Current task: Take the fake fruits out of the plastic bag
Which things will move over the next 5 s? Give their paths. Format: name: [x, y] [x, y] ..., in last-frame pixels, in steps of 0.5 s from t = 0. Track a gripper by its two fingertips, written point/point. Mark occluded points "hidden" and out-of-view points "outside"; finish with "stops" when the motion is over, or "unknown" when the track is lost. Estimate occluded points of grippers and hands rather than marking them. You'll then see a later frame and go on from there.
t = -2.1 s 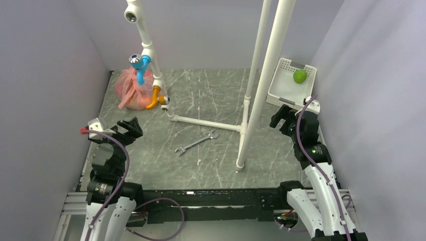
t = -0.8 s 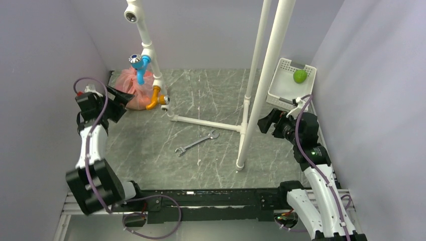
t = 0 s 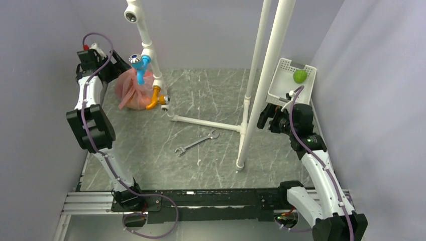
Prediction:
pink plastic bag of fake fruits: [138, 89] [138, 90] [140, 94] [140, 120] [153, 136] [168, 140] [183, 143] [196, 144] [203, 144] stops
white pipe frame with blue and orange taps: [214, 87] [214, 87] [214, 87] [214, 87] [214, 87] [215, 87] [215, 87] [221, 86] [231, 85] stops
robot's left gripper: [117, 76]/[130, 67] [125, 84]/[135, 78] [131, 84]/[131, 84] [129, 106]/[129, 106] [143, 124]/[143, 124] [161, 136]/[161, 136] [178, 134]/[178, 134] [190, 127]/[190, 127] [188, 132]/[193, 126] [170, 140]/[183, 135] [172, 144]/[185, 140]
robot's right gripper: [254, 118]/[270, 122] [253, 118]/[270, 121] [262, 122]/[280, 129] [251, 123]/[268, 128] [244, 122]/[260, 125] [236, 123]/[251, 124] [230, 124]/[244, 123] [227, 123]/[239, 120] [220, 126]/[231, 122] [216, 130]/[225, 126] [206, 140]/[214, 133]

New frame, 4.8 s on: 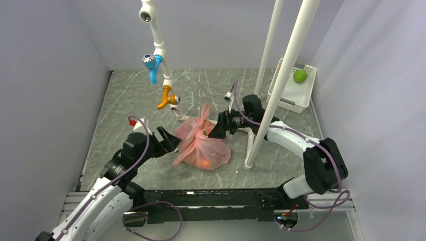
robot's left gripper: [166, 145]/[180, 139] [180, 141]/[192, 138] [186, 138]/[192, 137] [191, 137]/[191, 137] [188, 137]/[188, 137] [185, 138]/[185, 138] [196, 137]/[196, 137] [197, 138]/[197, 138] [191, 138]/[191, 138] [181, 139]/[181, 139] [178, 137]/[188, 136]
robot's right gripper: [208, 136]/[216, 130] [207, 139]/[213, 133] [207, 139]/[212, 134] [207, 139]/[211, 134] [210, 136]/[211, 135] [218, 135]/[220, 134] [212, 136]/[216, 131] [208, 138]/[210, 135] [209, 132]/[209, 132] [219, 128]/[219, 128] [214, 133]/[214, 133]

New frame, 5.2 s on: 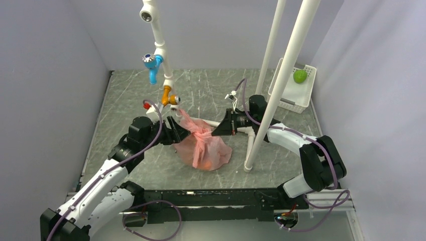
robot's left gripper: [179, 133]/[190, 132] [182, 129]/[191, 129] [182, 132]/[190, 132] [179, 143]/[189, 142] [177, 138]/[177, 138] [183, 144]/[183, 144] [185, 142]/[185, 142] [184, 142]/[184, 142] [178, 142]/[178, 142] [171, 142]/[183, 142] [171, 136]/[185, 136]
robot's right gripper: [212, 134]/[212, 133] [212, 134]/[212, 134] [212, 134]/[212, 134] [210, 135]/[210, 135] [219, 133]/[219, 133] [217, 130]/[221, 126] [206, 135]/[210, 128] [205, 138]/[206, 136] [222, 128]/[222, 128] [209, 130]/[209, 129] [209, 133]/[209, 133]

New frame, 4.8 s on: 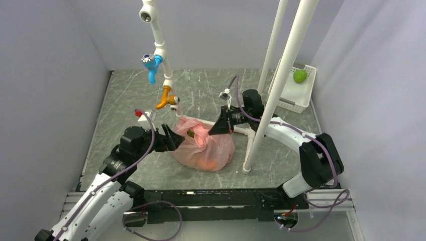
robot's left gripper: [169, 137]/[184, 137] [177, 135]/[180, 135] [171, 138]/[171, 138] [173, 141]/[176, 140] [169, 134]/[182, 135] [165, 129]/[181, 133] [176, 131]/[178, 131] [173, 138]/[173, 138] [178, 138]/[178, 138] [178, 139]/[178, 139] [173, 141]/[173, 141]
robot's right gripper: [208, 133]/[209, 133] [209, 134]/[209, 134] [225, 125]/[225, 125] [224, 119]/[224, 119] [213, 133]/[213, 132] [213, 135]/[213, 134] [212, 137]/[212, 136] [223, 127]/[225, 125] [210, 125]/[216, 119] [202, 131]/[206, 127] [216, 124]/[216, 124]

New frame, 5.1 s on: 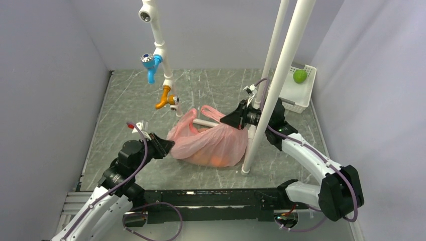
pink plastic bag of fake fruits: [208, 142] [209, 135] [210, 140] [212, 151] [212, 151] [212, 152] [212, 150] [209, 142] [203, 138] [205, 145] [205, 145]
robot's left gripper: [171, 142]/[173, 141] [175, 141]/[175, 141] [168, 132]/[169, 132] [165, 130]/[174, 135] [187, 134]/[202, 147] [196, 137]/[211, 152] [201, 146]/[204, 149] [181, 122]/[181, 122] [177, 127]/[177, 127] [178, 130]/[178, 130] [182, 128]/[182, 128]
robot's right gripper: [220, 120]/[220, 119] [214, 111]/[214, 111] [210, 95]/[210, 95] [211, 118]/[212, 115] [212, 120]/[215, 116] [209, 125]/[214, 118] [204, 129]/[206, 125] [210, 101]/[210, 101] [217, 99]/[217, 99] [246, 123]/[247, 123] [244, 117]/[255, 117]

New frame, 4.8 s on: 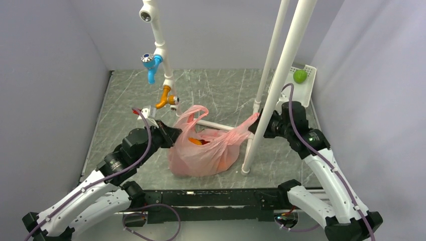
pink plastic bag of fake fruits: [206, 146] [204, 144] [204, 144] [206, 129] [202, 133] [202, 136] [200, 135] [200, 134] [201, 134] [203, 134] [205, 134]
robot's left gripper: [181, 129]/[181, 129] [183, 126]/[183, 126] [183, 128]/[183, 128] [176, 123]/[176, 123] [179, 126]/[179, 126] [183, 131]/[183, 131] [184, 129]/[184, 129] [186, 126]/[186, 126] [188, 123]/[188, 123] [193, 123]/[193, 123] [199, 124]/[199, 124]
robot's right gripper: [249, 128]/[256, 128] [236, 109]/[250, 107] [221, 109]/[230, 107] [223, 74]/[223, 74] [229, 98]/[229, 98] [245, 120]/[257, 119] [233, 103]/[241, 100] [209, 110]/[211, 105] [213, 128]/[215, 126] [218, 127]/[223, 125] [208, 125]/[211, 123]

